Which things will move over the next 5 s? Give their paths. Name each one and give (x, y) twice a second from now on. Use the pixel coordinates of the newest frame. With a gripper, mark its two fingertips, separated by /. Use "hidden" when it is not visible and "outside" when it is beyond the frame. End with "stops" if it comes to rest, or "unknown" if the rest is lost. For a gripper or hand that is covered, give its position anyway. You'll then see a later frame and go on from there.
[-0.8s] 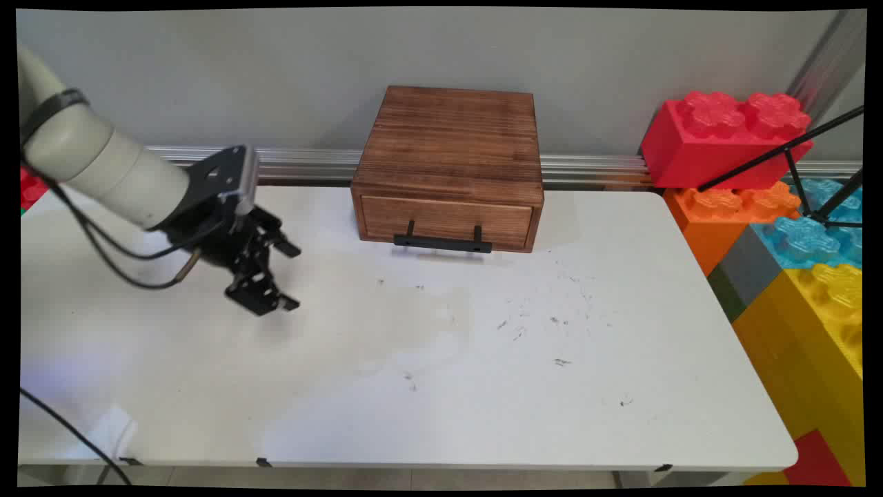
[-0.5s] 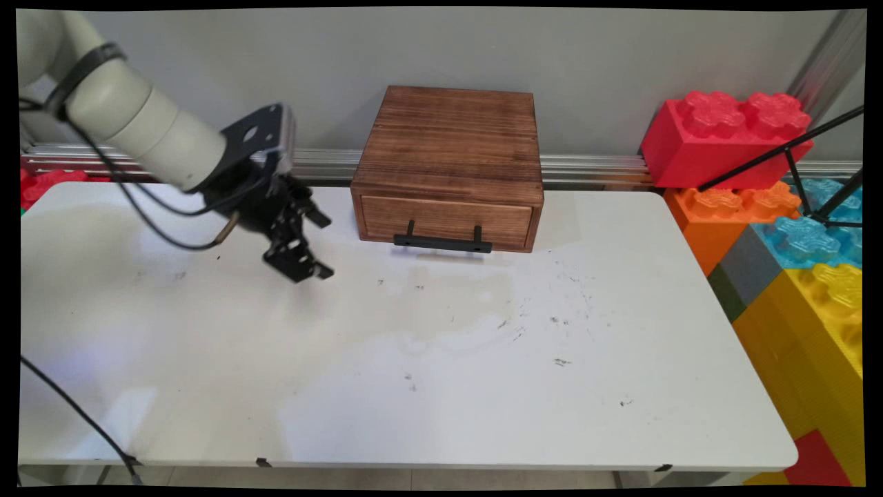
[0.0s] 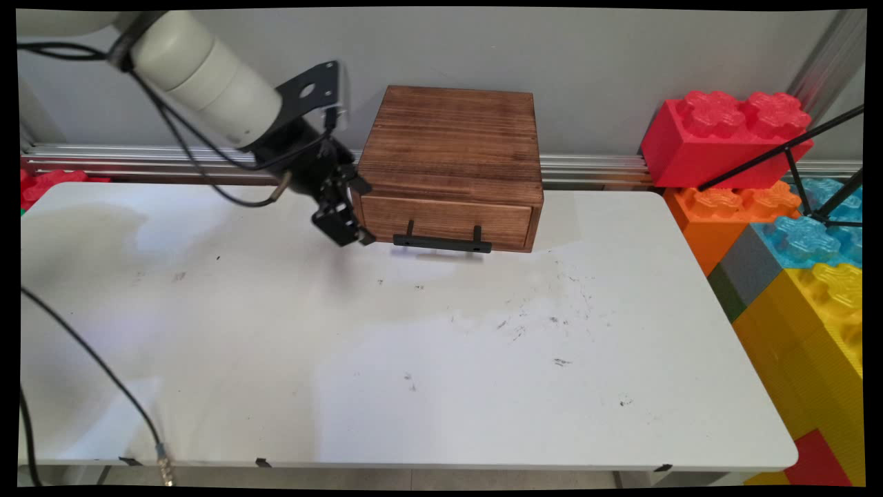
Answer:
black robot gripper: (368, 189)/(371, 240) (401, 180)/(404, 230) (417, 194)/(418, 243) (430, 209)/(428, 256) (437, 220)/(431, 267) (441, 226)/(435, 271) (443, 231)/(437, 276) (444, 235)/(438, 281) (444, 238)/(440, 285) (444, 246)/(440, 293) (442, 259)/(439, 308)

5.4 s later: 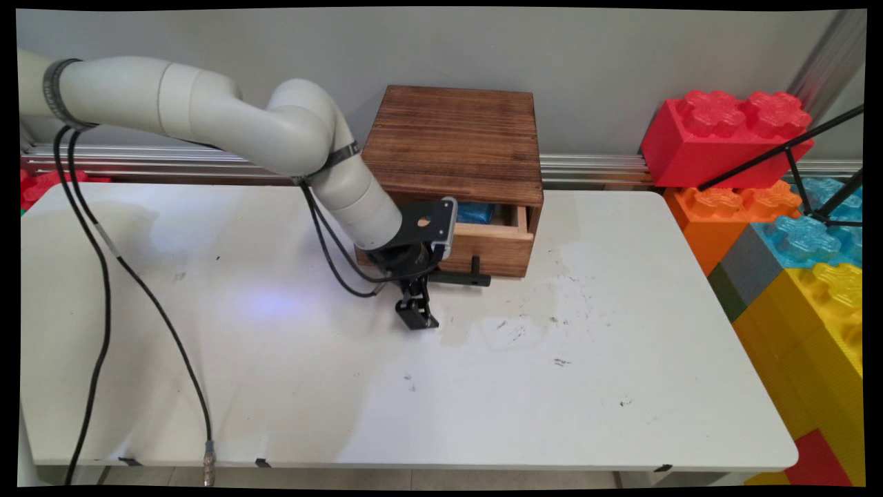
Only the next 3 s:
wooden drawer with black handle: (447, 206) (446, 221) (445, 236) (443, 250) (442, 263) (441, 274) (440, 283)
blue snack packet: (459, 210) (458, 225) (457, 241) (455, 257) (453, 270) (452, 281) (451, 291)
black robot gripper: (439, 275)/(436, 326) (437, 295)/(434, 350) (435, 316)/(433, 374) (432, 338)/(427, 399) (428, 357)/(421, 421) (426, 373)/(417, 438) (426, 387)/(415, 453)

